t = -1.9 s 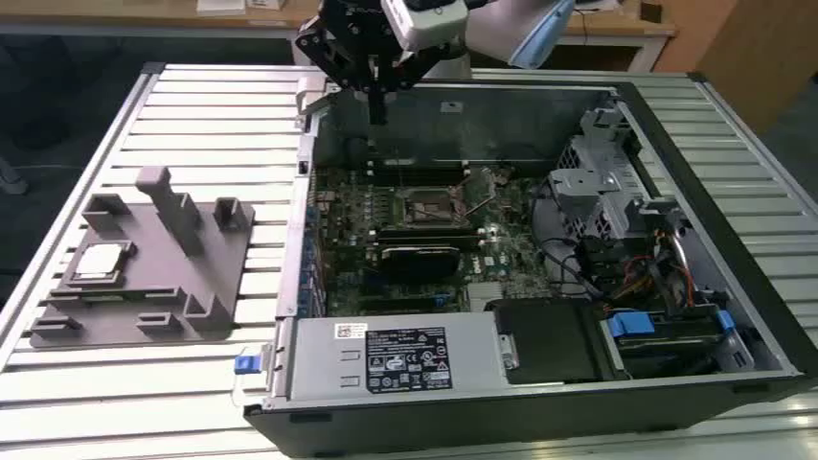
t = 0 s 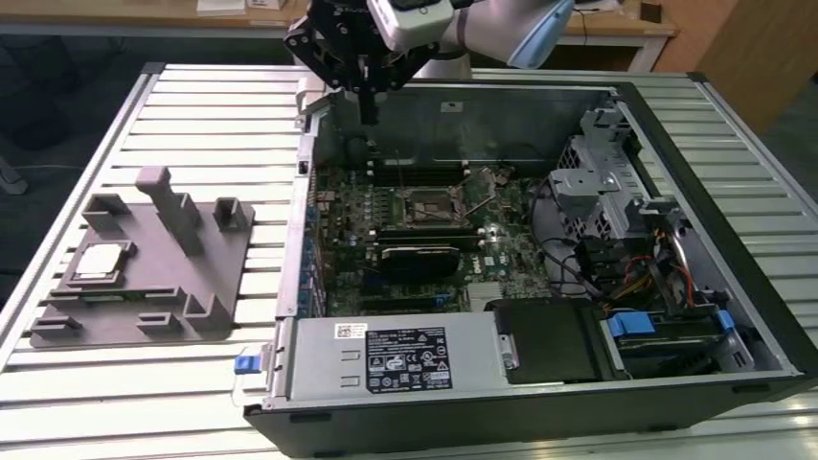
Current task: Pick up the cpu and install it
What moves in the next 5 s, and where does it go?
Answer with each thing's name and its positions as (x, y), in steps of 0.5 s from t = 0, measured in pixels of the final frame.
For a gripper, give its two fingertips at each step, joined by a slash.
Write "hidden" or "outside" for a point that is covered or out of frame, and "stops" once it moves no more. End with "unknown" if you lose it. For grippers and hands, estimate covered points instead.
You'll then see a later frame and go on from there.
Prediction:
gripper: (367, 121)/(366, 121) (359, 121)/(358, 121) (351, 121)/(350, 121) (344, 121)/(344, 121) (336, 121)/(335, 121) (327, 121)/(326, 121) (317, 121)/(316, 121) (308, 121)/(307, 121) (299, 121)/(298, 121) (290, 121)/(289, 121) (280, 121)/(280, 121)

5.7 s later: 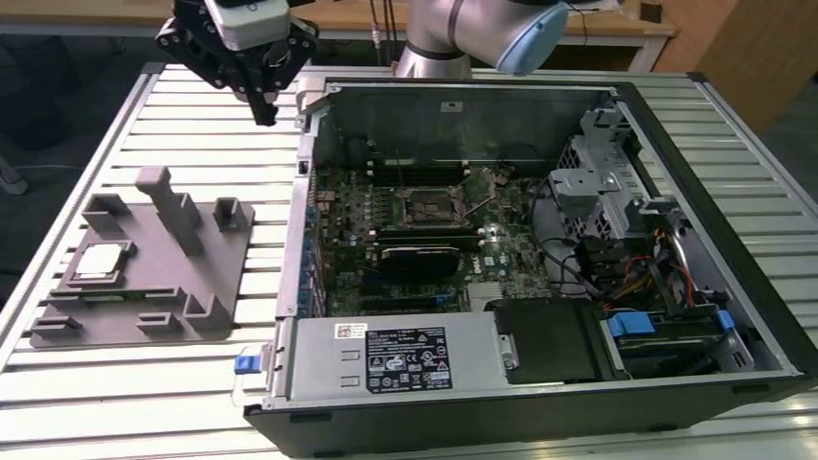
gripper: (267, 122)/(266, 122) (257, 122)/(257, 122) (248, 122)/(247, 122) (237, 123)/(236, 123) (228, 124)/(227, 124) (218, 125)/(218, 125) (208, 126)/(207, 126) (197, 127)/(197, 127) (188, 128)/(187, 128) (180, 130)/(180, 130) (172, 131)/(171, 131)

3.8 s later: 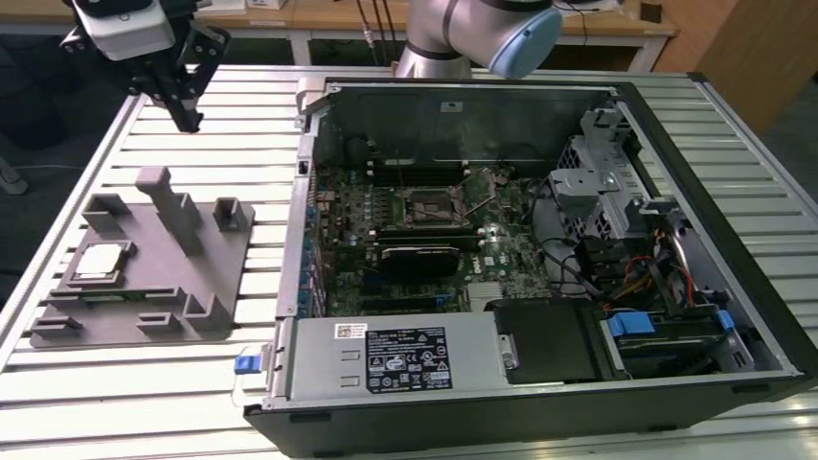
gripper: (191, 128)/(190, 128) (184, 129)/(183, 129) (175, 131)/(175, 131) (166, 132)/(166, 132) (157, 134)/(156, 134) (144, 136)/(144, 136) (138, 139)/(137, 139) (129, 141)/(128, 141) (120, 143)/(119, 143) (113, 145)/(112, 145) (107, 148)/(106, 148)

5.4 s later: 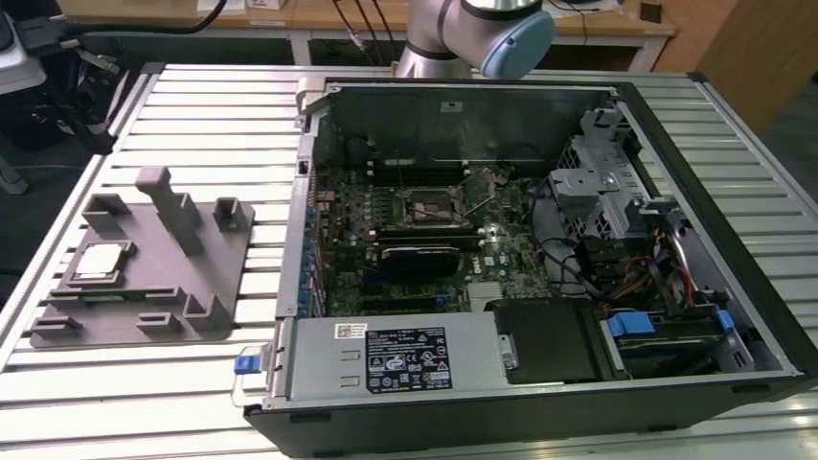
gripper: (103, 151)/(102, 151) (99, 154)/(98, 154) (96, 158)/(96, 158) (95, 162)/(95, 162) (94, 166)/(94, 166) (93, 170)/(92, 170) (91, 173)/(90, 173) (89, 177)/(88, 177) (87, 181)/(87, 181) (86, 185)/(85, 185) (84, 189)/(84, 189)

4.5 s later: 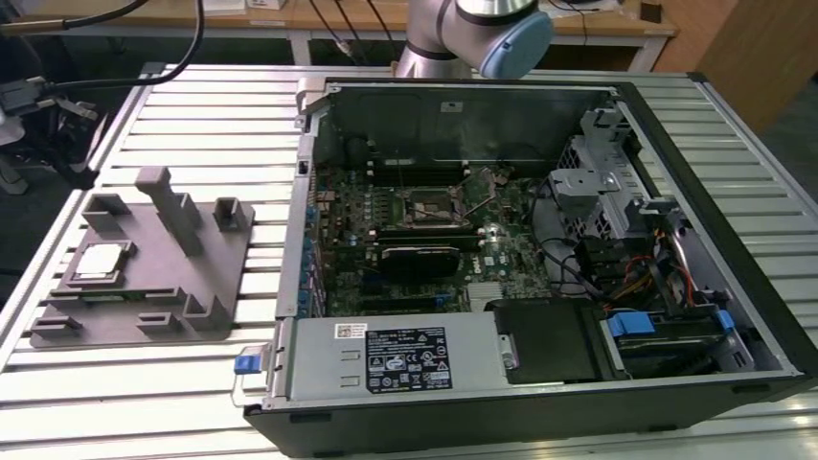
gripper: (86, 185)/(85, 185) (84, 189)/(84, 189) (82, 193)/(82, 193) (81, 197)/(80, 197) (79, 200)/(78, 200) (79, 201)/(78, 201) (79, 202)/(78, 202) (78, 203)/(78, 203) (78, 206)/(77, 206) (77, 209)/(77, 209) (77, 213)/(76, 213)

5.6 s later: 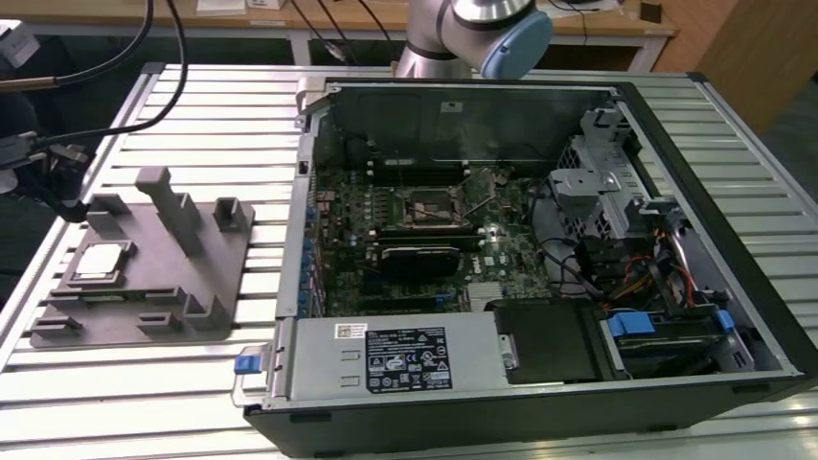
gripper: (78, 219)/(77, 219) (79, 223)/(78, 223) (80, 227)/(79, 227) (81, 232)/(80, 232) (83, 236)/(82, 236) (85, 240)/(84, 240) (86, 243)/(86, 243) (88, 247)/(87, 247) (89, 250)/(89, 250) stops

